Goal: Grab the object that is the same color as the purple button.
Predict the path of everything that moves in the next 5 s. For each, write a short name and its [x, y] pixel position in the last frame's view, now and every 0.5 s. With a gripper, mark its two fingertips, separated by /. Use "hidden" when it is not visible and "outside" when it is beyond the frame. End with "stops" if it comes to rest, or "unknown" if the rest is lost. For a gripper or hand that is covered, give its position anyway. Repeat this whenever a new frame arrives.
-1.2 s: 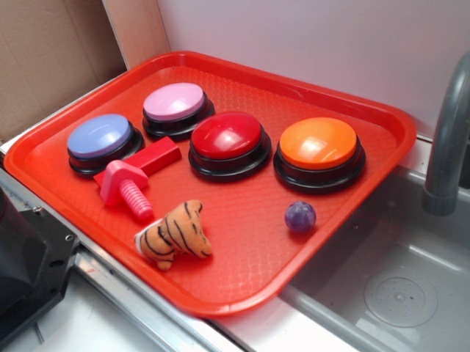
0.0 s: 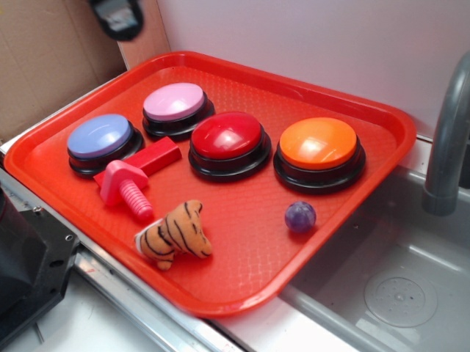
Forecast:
robot's right gripper: outside/[152, 36] [245, 60]/[230, 108] [313, 119]/[280, 172] [332, 164]/[295, 218] [335, 186]/[296, 239] [341, 205]/[299, 256] [340, 211]/[300, 262] [335, 219]/[309, 253] [307, 199]/[287, 233] [246, 129]/[240, 160] [147, 77]/[155, 100]

